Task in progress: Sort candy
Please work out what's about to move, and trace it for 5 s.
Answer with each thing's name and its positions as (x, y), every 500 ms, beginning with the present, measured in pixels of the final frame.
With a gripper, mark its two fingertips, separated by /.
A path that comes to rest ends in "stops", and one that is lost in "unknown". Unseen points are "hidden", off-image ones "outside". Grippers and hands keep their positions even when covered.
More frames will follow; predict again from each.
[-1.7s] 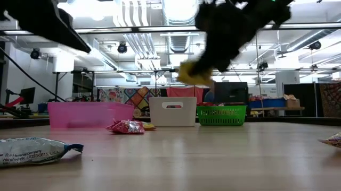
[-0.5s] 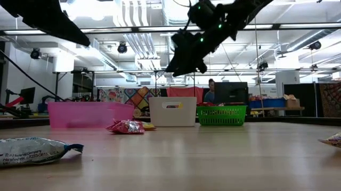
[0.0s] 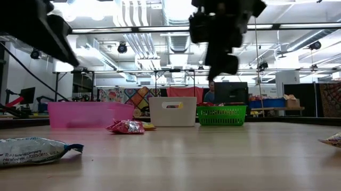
silver Hershey candy packet: (31, 151) (31, 151) (31, 151) (30, 149) (46, 107) (74, 59) (106, 86) hidden hidden hidden hidden
robot's left gripper: (78, 62)/(69, 59) (33, 82)/outside (26, 122)/outside outside outside (75, 56)/(75, 56) (99, 82)/(100, 82) (97, 98)/(99, 99) (106, 90)/(110, 91) (118, 69)/(115, 68) (123, 99)/(122, 104)
robot's right gripper: (204, 64)/(207, 77) (263, 54)/(258, 73) (293, 47)/(282, 68) (288, 52)/(280, 71) (285, 56)/(274, 73) (273, 58)/(262, 73) (238, 62)/(234, 70) (229, 56)/(225, 66) (223, 55)/(223, 66) (226, 55)/(224, 66) (226, 55)/(224, 66)

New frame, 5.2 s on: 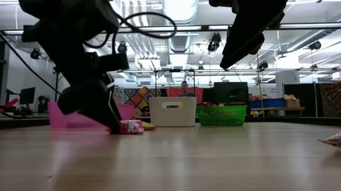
red candy packet: (126, 127) (125, 120) (123, 123) (121, 128) (119, 128) (115, 127) (116, 127) (119, 118) (190, 71) (226, 95) (234, 102)
robot's left gripper: (119, 117)/(118, 125) (117, 123)/(116, 126) (123, 84)/(123, 84) (115, 89)/(114, 89) (91, 103)/(90, 103) (86, 104)/(85, 105) (80, 104)/(79, 104) (78, 81)/(77, 81) (81, 72)/(81, 72) (86, 70)/(86, 70) (97, 55)/(97, 55)
robot's right gripper: (226, 55)/(224, 66) (226, 55)/(224, 66) (208, 51)/(209, 60) (167, 62)/(174, 72) (132, 99)/(141, 103) (123, 122)/(133, 124) (120, 130)/(124, 131) (121, 117)/(121, 117) (186, 72)/(186, 72) (229, 94)/(231, 93) (219, 82)/(226, 82)

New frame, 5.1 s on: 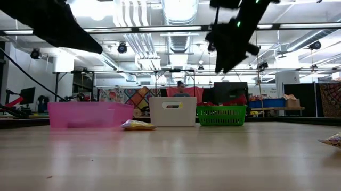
yellow candy packet: (138, 125) (138, 125) (138, 125) (139, 125) (139, 124) (158, 81) (170, 98) hidden hidden hidden hidden
robot's left gripper: (100, 51)/(100, 51) (109, 50)/(109, 48) (129, 79)/(131, 83) (137, 119)/(138, 126) (137, 126)/(137, 127) (156, 70)/(156, 70) (168, 77)/(168, 78) (165, 76)/(167, 77) (166, 48)/(166, 47) (141, 35)/(141, 33) (133, 27)/(133, 24)
robot's right gripper: (217, 74)/(224, 74) (230, 25)/(232, 35) (242, 21)/(242, 33) (245, 30)/(246, 41) (244, 31)/(245, 41) (237, 36)/(237, 46) (231, 29)/(231, 40) (230, 27)/(232, 40) (245, 43)/(250, 59) (318, 73)/(319, 83) outside

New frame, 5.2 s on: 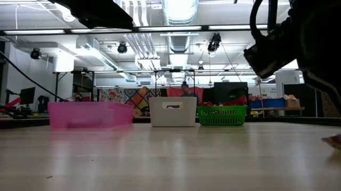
yellow candy packet: (339, 141) (308, 110) (228, 67) (165, 76) (165, 96) (170, 107) hidden hidden hidden hidden hidden
robot's left gripper: (131, 26)/(131, 22) (119, 19)/(118, 15) outside (95, 23)/(94, 22) (99, 38)/(99, 38) (101, 51)/(101, 51) (87, 57)/(87, 57) (69, 28)/(69, 28) (83, 47)/(83, 47) (88, 53)/(88, 53) (88, 57)/(88, 57)
robot's right gripper: outside outside (190, 44)/(190, 44) (167, 76)/(167, 76) (167, 90)/(168, 90) (165, 87)/(169, 88) (168, 63)/(170, 65) (210, 49)/(210, 52) (244, 44)/(242, 46) (253, 40)/(251, 41) (252, 48)/(250, 51)

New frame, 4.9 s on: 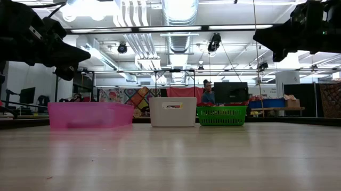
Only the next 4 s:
robot's right gripper: (252, 42)/(250, 45) (261, 70)/(260, 72) (271, 53)/(268, 56) (270, 55)/(267, 57) (259, 63)/(259, 66) stops

